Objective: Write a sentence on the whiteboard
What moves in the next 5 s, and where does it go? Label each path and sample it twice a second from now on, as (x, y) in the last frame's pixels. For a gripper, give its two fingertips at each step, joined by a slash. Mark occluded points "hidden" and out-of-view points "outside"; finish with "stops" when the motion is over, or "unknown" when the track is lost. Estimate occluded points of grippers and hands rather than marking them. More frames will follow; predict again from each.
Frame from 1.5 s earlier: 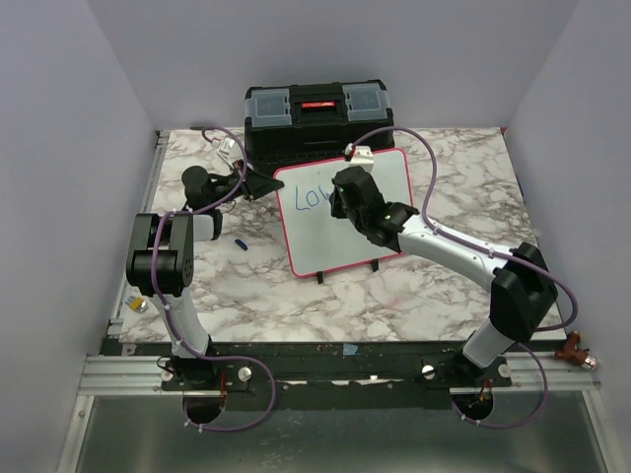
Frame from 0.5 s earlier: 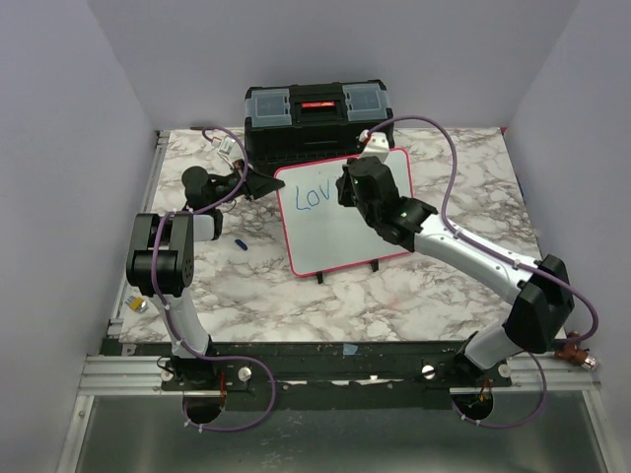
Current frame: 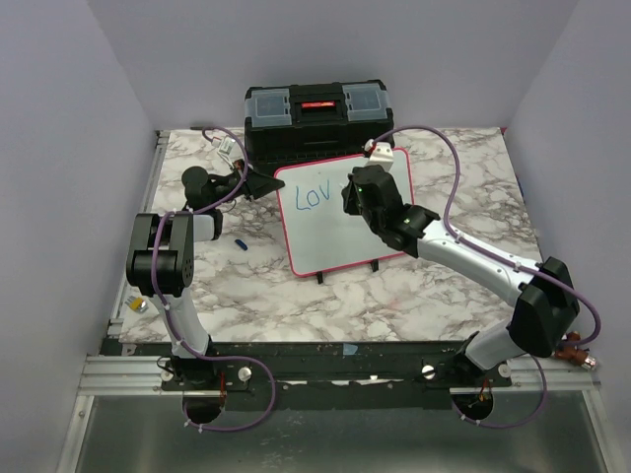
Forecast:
blue-ink marker: (351, 189) (350, 191) (350, 193) (349, 193) (350, 190) (348, 187) (346, 188) hidden hidden (383, 181) (383, 191)
robot's left gripper: (283, 180)/(283, 180) (283, 180)/(283, 180) (283, 181)/(283, 181) (283, 181)/(283, 181) (283, 181)/(283, 181) (283, 181)/(283, 181) (283, 181)/(283, 181) (283, 181)/(283, 181) (277, 178)/(278, 178) (275, 181)/(275, 181) (272, 187)/(272, 187)
robot's right gripper: (346, 191)/(348, 191) (344, 194)/(347, 194) (344, 195)/(346, 195) (346, 194)/(348, 194) (348, 190)/(350, 190) (344, 187)/(347, 187) (340, 194)/(342, 194) (349, 200)/(351, 200) (368, 187)/(370, 188) (376, 182)/(379, 182) (375, 189)/(378, 190)

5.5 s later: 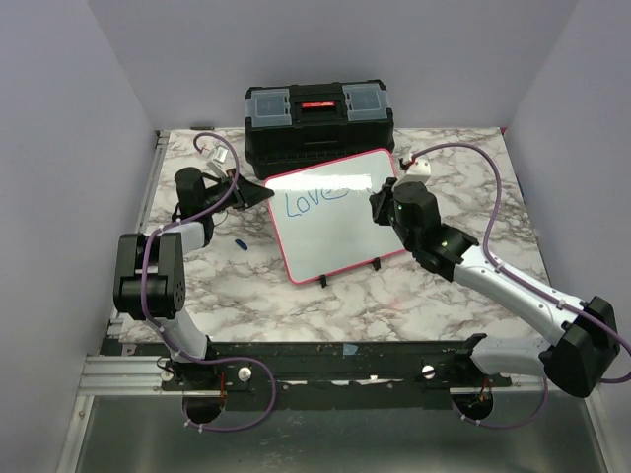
blue-ink marker: (380, 197) (372, 201) (371, 191) (370, 183) (368, 183) (368, 184) (369, 192) (370, 191) (364, 177) stops
robot's right gripper: (373, 196)/(376, 196) (365, 201)/(367, 200) (366, 180)/(368, 181) (366, 184)/(368, 184) (363, 182)/(365, 182) (361, 184)/(363, 184) (364, 192)/(367, 193) (366, 186)/(368, 186) (358, 176)/(360, 176) (361, 176)/(363, 177) (365, 169)/(367, 170)

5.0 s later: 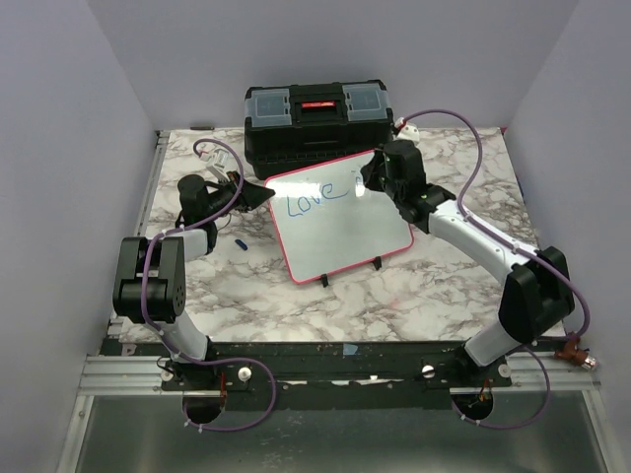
blue-ink marker: (368, 174) (375, 174) (379, 175) (379, 175) (376, 177) (379, 181) (381, 184) (381, 186) (377, 187) (386, 183) (388, 188)
robot's right gripper: (365, 169)/(367, 170) (378, 167)/(380, 167) (378, 173)/(380, 174) (376, 175)/(378, 175) (371, 177)/(373, 177) (373, 181)/(375, 181) (377, 181)/(379, 182) (377, 188)/(379, 189) (371, 189)/(373, 189) (379, 177)/(381, 178) (381, 186)/(383, 186)

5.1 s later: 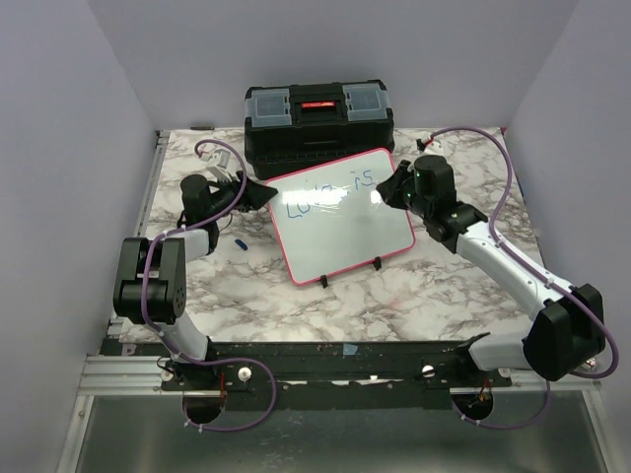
blue-ink marker: (388, 189) (390, 187) (391, 187) (390, 189) (389, 190) (388, 192) (379, 199) (359, 214) (332, 244) (317, 252) (313, 251)
robot's left gripper: (265, 188)/(276, 188) (258, 160)/(274, 162) (275, 158)/(283, 161) (292, 174)/(299, 176) (300, 179)/(303, 181) (303, 182)/(304, 182) stops
robot's right gripper: (381, 186)/(383, 187) (383, 183)/(385, 184) (385, 182)/(387, 183) (382, 185)/(384, 186) (381, 186)/(383, 187) (379, 189)/(381, 189) (376, 193)/(378, 193) (355, 210)/(357, 210) (329, 240)/(331, 240) (313, 251)/(315, 250) (307, 249)/(309, 249)

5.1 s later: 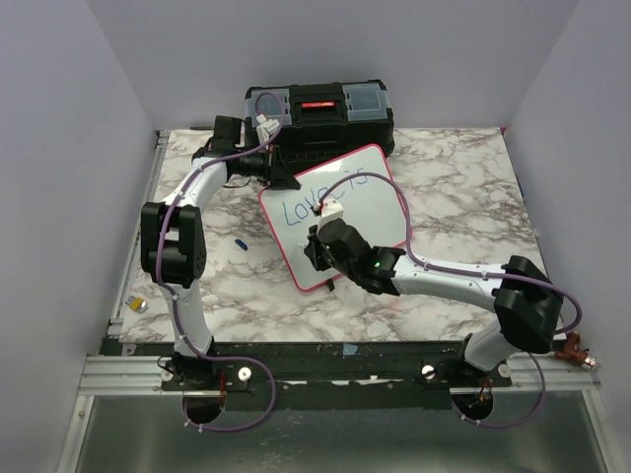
blue-ink marker: (313, 250) (314, 250) (314, 244) (313, 244) (312, 251) (319, 248) (324, 245) (324, 245) (322, 242) (326, 246) (328, 247)
robot's right gripper: (307, 249)/(309, 248) (310, 249)/(312, 248) (309, 241)/(311, 241) (306, 243)/(309, 242) (308, 251)/(310, 250) (317, 249)/(319, 249) (318, 241)/(320, 240) (319, 243)/(321, 242) (317, 239)/(319, 238) (322, 245)/(324, 244) (323, 246)/(325, 246)

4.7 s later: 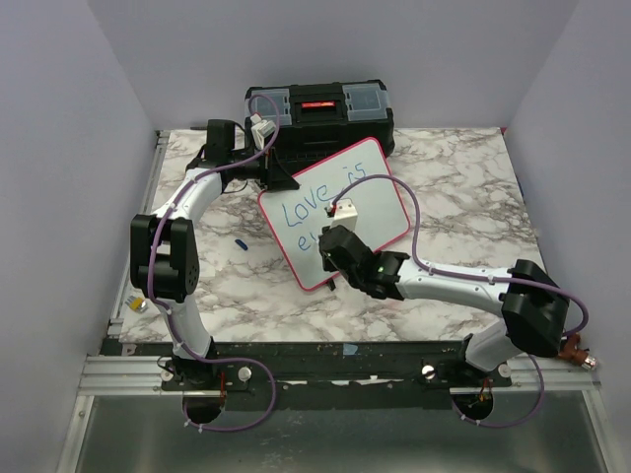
blue-ink marker: (328, 248) (327, 246) (321, 240) hidden hidden hidden hidden (338, 236) stops
robot's right gripper: (323, 247)/(326, 246) (322, 245)/(324, 244) (318, 238)/(320, 237) (323, 235)/(326, 235) (328, 242)/(330, 241) (331, 235)/(334, 235) (337, 228)/(340, 227) (335, 230)/(337, 230) (333, 230)/(335, 230) (332, 235)/(334, 234) (333, 236)/(336, 235)

